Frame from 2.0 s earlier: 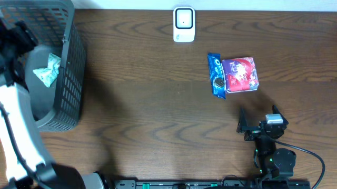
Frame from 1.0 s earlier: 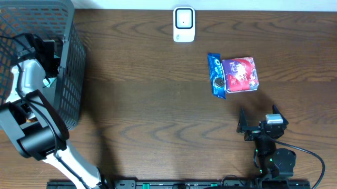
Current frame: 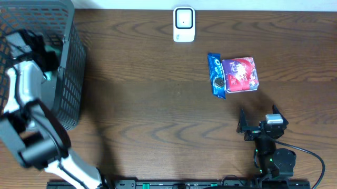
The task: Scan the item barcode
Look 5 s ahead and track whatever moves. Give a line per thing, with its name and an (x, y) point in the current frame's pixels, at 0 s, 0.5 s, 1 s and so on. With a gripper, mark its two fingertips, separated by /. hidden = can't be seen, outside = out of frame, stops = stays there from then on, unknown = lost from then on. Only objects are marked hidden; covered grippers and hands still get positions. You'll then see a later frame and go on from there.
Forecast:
mint green packet: (50, 63) (43, 26) (88, 24) (139, 48) (189, 73) (199, 78) stops
robot's left gripper: (47, 62)/(49, 62) (8, 22)/(10, 20) (139, 18)/(141, 18) (181, 61)/(183, 60) (193, 72)/(206, 66) (169, 48)/(187, 44) (29, 34)/(47, 18) outside/(10, 79) (8, 122)/(25, 100) (19, 120)/(32, 103) (21, 119)/(31, 105)

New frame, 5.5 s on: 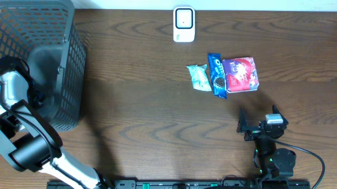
small orange packet: hidden hidden hidden (52, 24) (124, 45) (178, 68) (177, 79) stops
robot's left gripper: (23, 122)/(33, 108) (27, 116)/(28, 116) (12, 93)/(13, 93) (37, 34)/(38, 34) (146, 40)/(147, 39) (179, 69)/(182, 69) (160, 61)/(177, 59) (118, 63)/(142, 58) (95, 102)/(126, 96) (94, 107)/(125, 100) (94, 107)/(125, 100)
robot's right gripper: (242, 108)/(271, 106) (242, 108)/(271, 106) (242, 108)/(271, 106) (242, 108)/(271, 106) (242, 108)/(271, 106) (242, 108)/(271, 106) (242, 108)/(271, 106) (241, 108)/(271, 106) (242, 108)/(271, 106) (220, 120)/(242, 107) (234, 120)/(257, 100)

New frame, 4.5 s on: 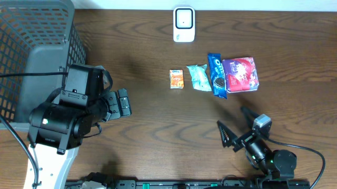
pink and purple pack: (240, 75) (240, 75) (240, 75) (240, 75) (240, 75) (240, 75) (253, 64) (311, 56) (275, 70) (255, 78) (257, 79)
robot's right gripper: (220, 120)/(242, 107) (234, 120)/(257, 100) (241, 73)/(270, 64) (238, 65)/(263, 61) (254, 65)/(276, 68) (249, 73)/(252, 74) (267, 60)/(267, 60) (304, 64)/(304, 64) (269, 74)/(271, 73) (256, 55)/(285, 59) (277, 66)/(299, 75)

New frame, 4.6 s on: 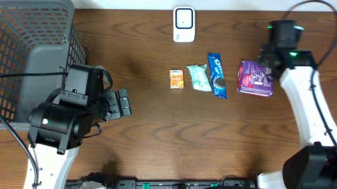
pink and purple pack: (255, 78) (257, 79) (259, 79) (266, 76) (256, 78) (247, 80) (245, 80) (245, 80) (243, 72) (237, 30) (183, 16)
robot's right gripper: (268, 54)/(298, 61) (271, 71)/(289, 79) (261, 82)/(262, 83) (285, 72)/(285, 72) (277, 79)/(280, 79) (228, 76)/(243, 75) (249, 57)/(275, 62) (249, 75)/(265, 81) (250, 77)/(250, 77) (244, 28)/(244, 28) (193, 16)/(193, 16)

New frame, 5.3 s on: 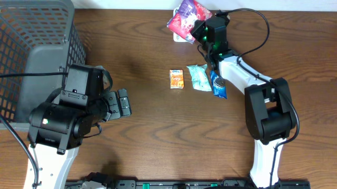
pink and purple pack: (189, 20) (222, 17) (290, 49) (307, 82) (311, 83) (315, 83) hidden (329, 82) stops
robot's right gripper: (199, 22)/(199, 22) (238, 19)/(238, 20) (306, 51)/(306, 51) (319, 58)/(329, 73) (298, 69)/(298, 69) (290, 84)/(290, 84) (306, 85)/(307, 85) (308, 82)/(312, 84) (248, 57)/(256, 61) (217, 68)/(224, 70) (210, 75)/(218, 75)

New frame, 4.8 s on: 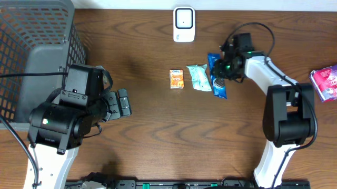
blue Oreo pack: (217, 75) (214, 69) (212, 63) (209, 57) (184, 67) (172, 70) (175, 48) (187, 22) (194, 20) (200, 18) (261, 44)
robot's right gripper: (212, 72)/(221, 73) (217, 76)/(220, 76) (214, 69)/(214, 69) (205, 54)/(205, 54) (179, 66)/(179, 66) (169, 72)/(169, 72) (169, 44)/(169, 44) (183, 17)/(183, 17) (191, 6)/(191, 6) (193, 6)/(193, 6) (283, 13)/(283, 13)

